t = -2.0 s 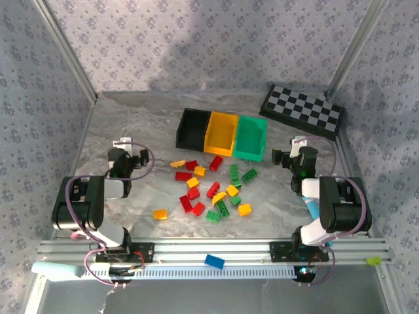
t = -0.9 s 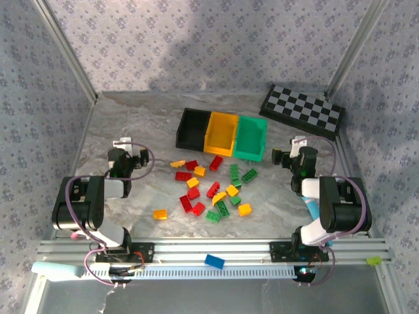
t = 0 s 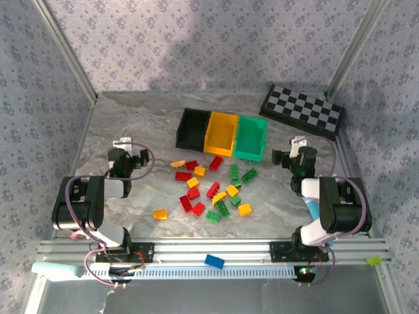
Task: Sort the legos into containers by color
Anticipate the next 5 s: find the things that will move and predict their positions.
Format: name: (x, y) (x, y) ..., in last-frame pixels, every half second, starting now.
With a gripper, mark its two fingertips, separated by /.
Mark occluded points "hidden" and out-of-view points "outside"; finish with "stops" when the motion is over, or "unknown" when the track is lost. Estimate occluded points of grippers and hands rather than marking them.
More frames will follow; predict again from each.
long green brick: (234, 172) (234, 172) (234, 172) (234, 172) (234, 172) (234, 172) (234, 172) (234, 172) (223, 160) (200, 141) (192, 135)
robot's left gripper: (120, 151)/(142, 149) (120, 150)/(142, 149) (117, 138)/(139, 132) (144, 164)/(163, 156) (164, 168)/(182, 164) (210, 159)/(227, 162) (227, 170)/(241, 172) (230, 172)/(239, 173) (225, 164)/(230, 165) (187, 131)/(192, 130) (184, 130)/(196, 129)
robot's right gripper: (277, 149)/(299, 150) (285, 128)/(308, 133) (280, 143)/(301, 151) (276, 146)/(298, 152) (273, 145)/(296, 150) (277, 145)/(299, 153) (285, 145)/(306, 156) (285, 146)/(306, 157) (284, 146)/(304, 157) (271, 149)/(293, 157) (255, 153)/(274, 157)

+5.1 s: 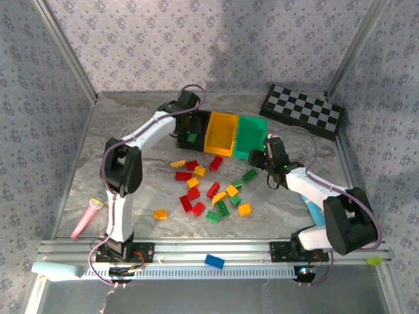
long red brick: (216, 163) (216, 163) (216, 163) (216, 163) (216, 163) (214, 159) (214, 151) (217, 143) (220, 136) (221, 132) (221, 132)
robot's left gripper: (183, 129)/(195, 128) (171, 147)/(183, 145) (167, 160)/(180, 158) (165, 149)/(177, 147) (169, 161)/(180, 159) (171, 159)/(182, 158) (170, 158)/(181, 157) (169, 160)/(180, 159) (154, 163)/(163, 158) (147, 164)/(156, 157) (146, 164)/(154, 157)
robot's right gripper: (253, 155)/(269, 158) (247, 157)/(257, 159) (245, 150)/(256, 151) (216, 162)/(232, 160) (211, 160)/(227, 159) (212, 163)/(218, 162) (210, 135)/(217, 135) (203, 133)/(216, 131) (177, 157)/(188, 151) (172, 164)/(180, 154) (176, 172)/(182, 162)

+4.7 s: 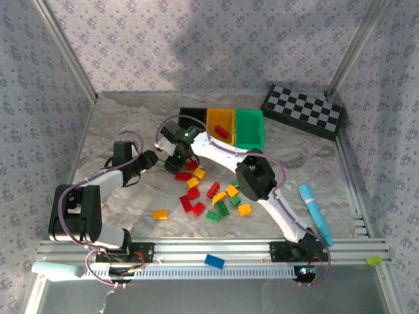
robot's left gripper: (147, 164)/(155, 157) (146, 164)/(154, 157) (145, 163)/(154, 156) (145, 163)/(153, 157) (146, 164)/(155, 158) (151, 161)/(160, 156) (182, 154)/(192, 155) (236, 164)/(245, 171) (246, 173)/(254, 181) (242, 172)/(250, 181) (242, 172)/(249, 178)
robot's right gripper: (172, 169)/(180, 158) (178, 168)/(181, 163) (178, 163)/(181, 160) (218, 132)/(223, 131) (239, 128)/(244, 128) (241, 130)/(249, 131) (252, 142)/(261, 143) (273, 148)/(281, 150) (272, 154)/(280, 156) (273, 153)/(282, 155) (275, 151)/(283, 154)

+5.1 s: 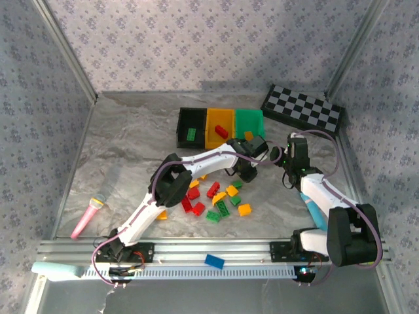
long red brick: hidden (187, 175) (187, 175) (187, 175) (187, 175) (187, 175) (187, 175) (191, 170) (193, 162) (193, 159) (192, 159)
small red brick: hidden (194, 165) (194, 165) (194, 165) (194, 165) (194, 165) (194, 165) (196, 162) (199, 156) stops
robot's left gripper: (243, 172)/(248, 178) (231, 160)/(236, 164) (190, 127)/(196, 129) (185, 126)/(197, 129) (175, 158)/(188, 158) (173, 175)/(186, 172) (177, 178)/(189, 173) (180, 174)/(192, 168) (184, 161)/(195, 156) (185, 158)/(198, 153) (188, 155)/(200, 151)

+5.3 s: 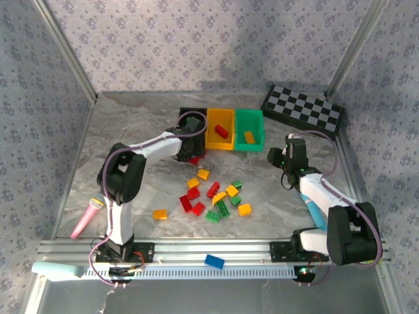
long red brick: (191, 159) hidden hidden (176, 175) (177, 173) hidden hidden (221, 128) (221, 127) (220, 124) (219, 123)
robot's left gripper: (185, 156)/(198, 153) (171, 172)/(184, 168) (162, 174)/(182, 174) (169, 173)/(185, 174) (172, 172)/(183, 172) (197, 130)/(208, 129) (209, 123)/(225, 123) (187, 131)/(206, 130) (156, 154)/(174, 151) (147, 162)/(165, 157) (144, 167)/(162, 161)
robot's right gripper: (272, 152)/(281, 155) (269, 153)/(278, 156) (265, 153)/(274, 155) (265, 153)/(274, 155) (265, 153)/(275, 155) (265, 153)/(275, 155) (263, 153)/(273, 155) (228, 157)/(238, 156) (202, 159)/(215, 155) (195, 154)/(208, 149) (196, 156)/(203, 153)

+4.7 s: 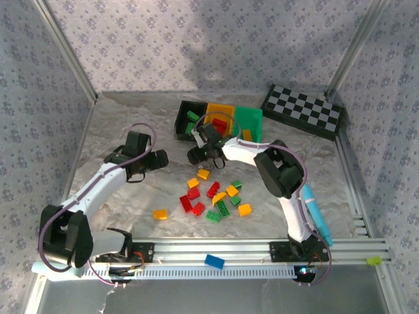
small red brick: hidden (196, 150) (208, 125) hidden (223, 134) hidden (226, 138) stops
robot's left gripper: (145, 165)/(163, 159) (144, 168)/(162, 162) (149, 151)/(166, 145) (166, 124)/(179, 119) (170, 129)/(181, 126) (172, 142)/(184, 140) (165, 136)/(179, 133) (159, 152)/(173, 149) stops
robot's right gripper: (192, 157)/(204, 152) (197, 156)/(202, 153) (207, 132)/(213, 130) (215, 128)/(226, 126) (214, 129)/(227, 127) (216, 138)/(229, 135) (222, 161)/(236, 157) (229, 198)/(241, 194) (227, 196)/(239, 192) (227, 189)/(233, 186) (243, 141)/(249, 141)

